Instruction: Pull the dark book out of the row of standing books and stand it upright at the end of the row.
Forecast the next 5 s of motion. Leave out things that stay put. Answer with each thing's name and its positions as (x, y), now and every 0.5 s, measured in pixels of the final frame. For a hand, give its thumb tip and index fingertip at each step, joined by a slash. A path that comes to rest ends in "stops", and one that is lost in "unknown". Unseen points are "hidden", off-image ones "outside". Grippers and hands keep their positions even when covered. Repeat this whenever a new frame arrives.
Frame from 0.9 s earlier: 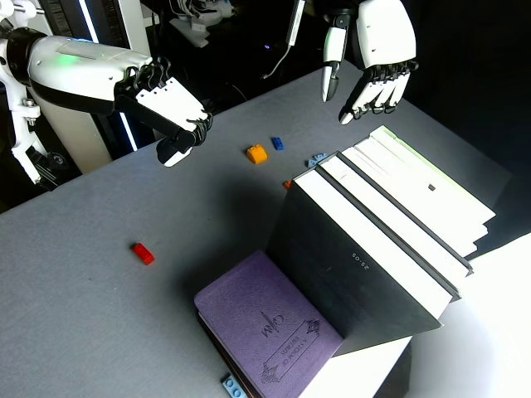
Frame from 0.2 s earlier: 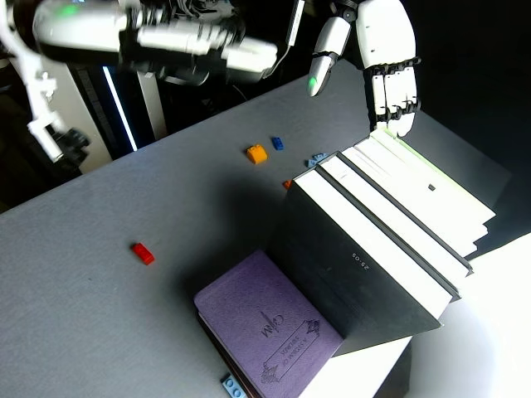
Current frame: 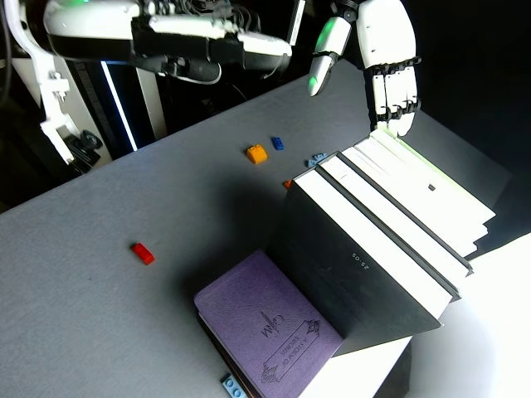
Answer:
dark hardcover book: (358, 254) (358, 254) (358, 254) (353, 245) (347, 236) (336, 218) (317, 199) (299, 196) (290, 199) stops
left robot hand: (214, 73)/(272, 70) (261, 73)/(312, 109) (305, 96)/(363, 137) (288, 100)/(342, 142) (271, 104)/(320, 147) (249, 99)/(296, 141) (228, 106)/(263, 147) (210, 126)/(234, 160) (192, 148)/(213, 175) (184, 148)/(204, 172) (224, 99)/(251, 137)

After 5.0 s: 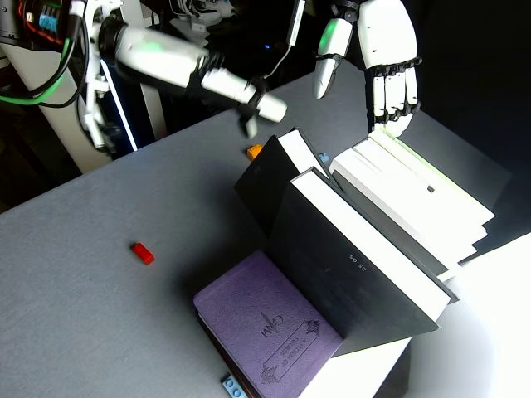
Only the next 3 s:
dark hardcover book: (290, 199) (290, 199) (289, 200) (281, 211) stops
left robot hand: (224, 99)/(251, 137) (239, 107)/(274, 143) (254, 115)/(297, 149) (234, 131)/(271, 172) (231, 121)/(267, 163) (191, 136)/(205, 178) (149, 153)/(141, 197)
right robot hand: (319, 98)/(375, 135) (319, 98)/(375, 135) (319, 98)/(375, 135) (319, 98)/(375, 135) (319, 98)/(376, 135) (321, 99)/(365, 135) (323, 99)/(354, 134)

